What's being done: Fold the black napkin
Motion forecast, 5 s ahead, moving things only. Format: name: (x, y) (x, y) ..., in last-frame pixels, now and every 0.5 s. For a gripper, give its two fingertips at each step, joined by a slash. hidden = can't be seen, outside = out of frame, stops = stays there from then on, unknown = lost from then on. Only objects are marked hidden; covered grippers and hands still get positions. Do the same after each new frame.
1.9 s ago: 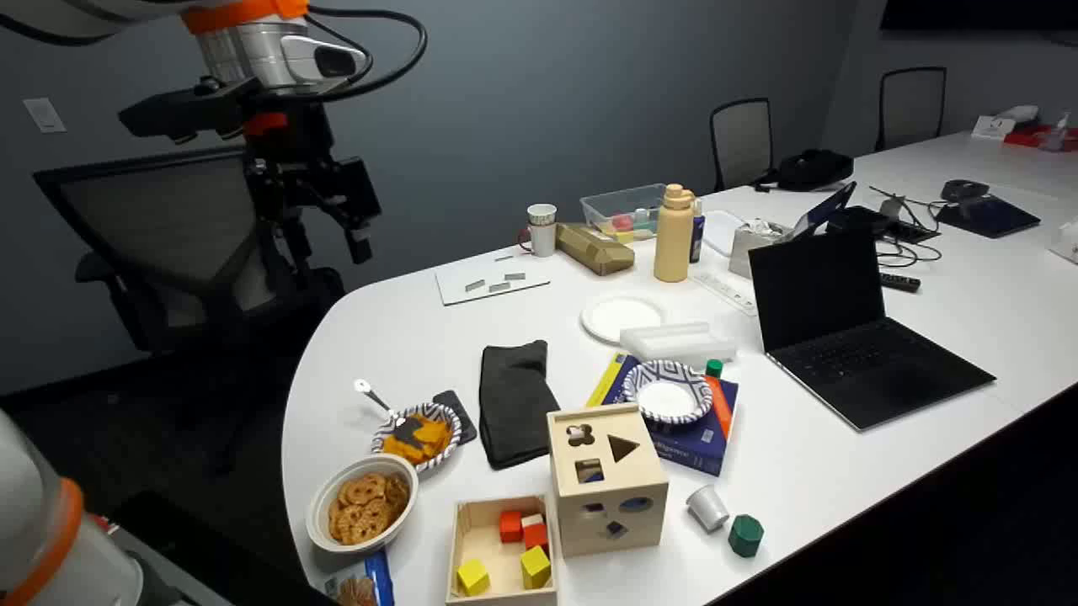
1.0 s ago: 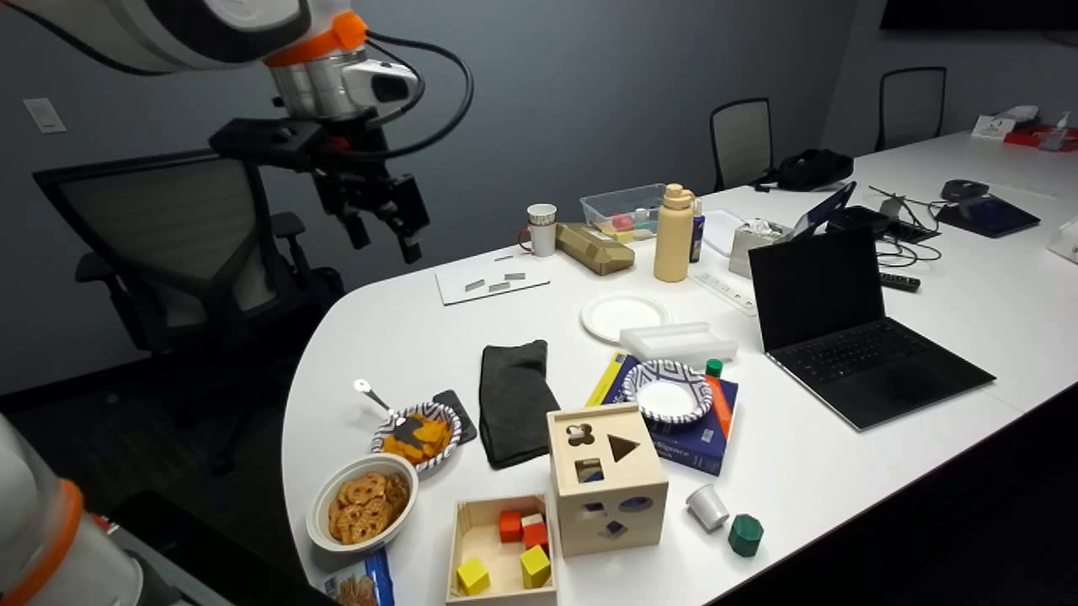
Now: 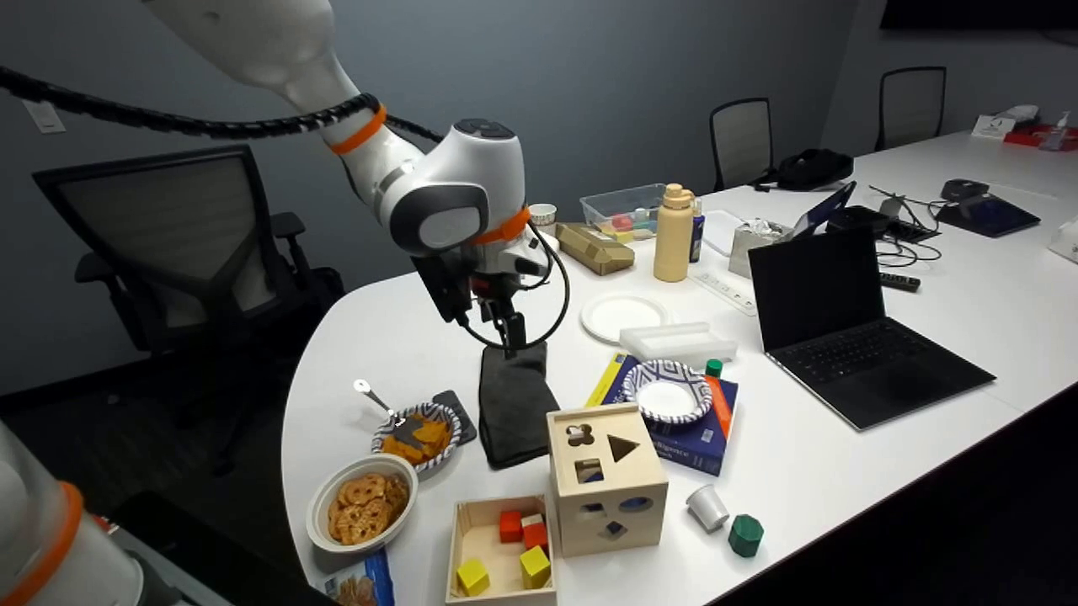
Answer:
gripper: (510, 357)/(488, 323) (509, 399)/(499, 357) (506, 436)/(502, 392) (517, 462)/(515, 417) (524, 457)/(521, 414) (524, 466)/(522, 427) (527, 446)/(526, 432) (530, 443)/(529, 436) (524, 439)/(523, 433) (519, 408)/(517, 404) (519, 380)/(517, 377)

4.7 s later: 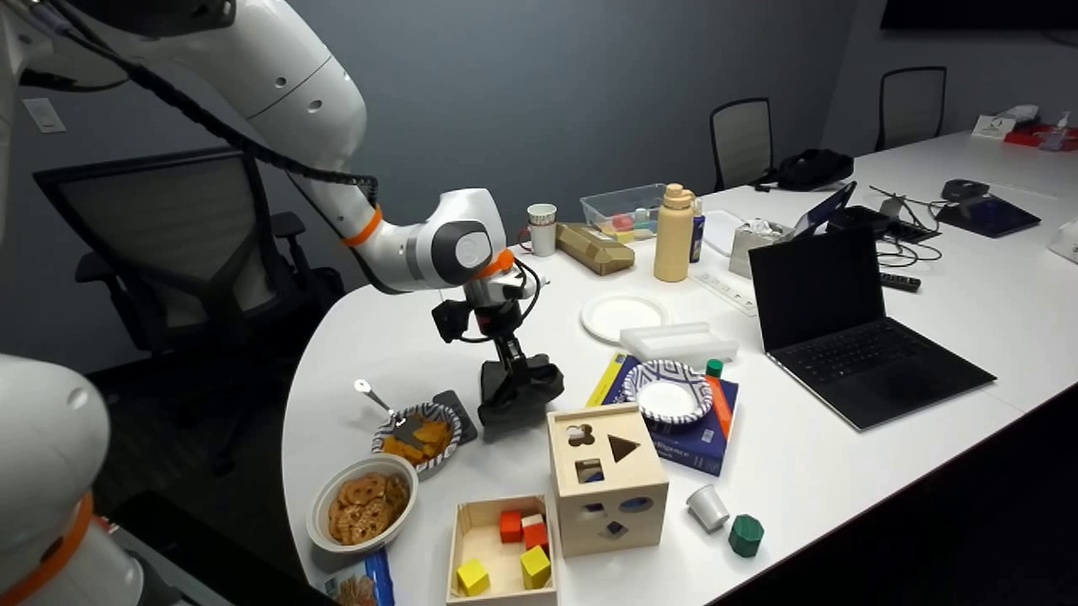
gripper: (521, 394)/(519, 391) (517, 381)/(515, 378) (518, 381)/(515, 378) (517, 368)/(514, 365) (514, 370)/(510, 366) (517, 373)/(499, 358) (505, 370)/(482, 348) (500, 369)/(476, 344) (497, 358)/(472, 331) (490, 344)/(467, 315) (520, 344)/(496, 316)

